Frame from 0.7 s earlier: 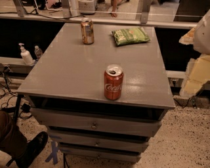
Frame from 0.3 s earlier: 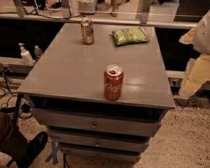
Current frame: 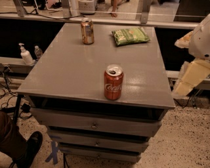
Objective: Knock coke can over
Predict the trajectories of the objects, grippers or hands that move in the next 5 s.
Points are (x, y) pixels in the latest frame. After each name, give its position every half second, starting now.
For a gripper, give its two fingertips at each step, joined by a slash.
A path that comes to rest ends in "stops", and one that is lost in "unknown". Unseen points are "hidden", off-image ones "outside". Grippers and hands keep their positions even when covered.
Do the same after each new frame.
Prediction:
red Coca-Cola can: (114, 82) (114, 82) (114, 82) (114, 82) (114, 82) (114, 82) (114, 82) (111, 80) (102, 72) (92, 66) (90, 65)
robot gripper: (174, 95)/(176, 44) (157, 92)/(165, 48) (144, 91)/(156, 53) (129, 94)/(143, 58) (123, 95)/(138, 59) (119, 95)/(135, 58) (111, 93)/(128, 58) (103, 89)/(120, 56) (95, 74)/(113, 44) (87, 59)/(107, 33) (88, 57)/(109, 32)

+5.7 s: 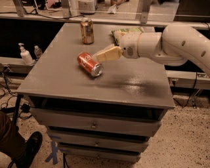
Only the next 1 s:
robot gripper: (94, 58)/(115, 33) (104, 62)/(126, 38) (115, 66)/(136, 42)

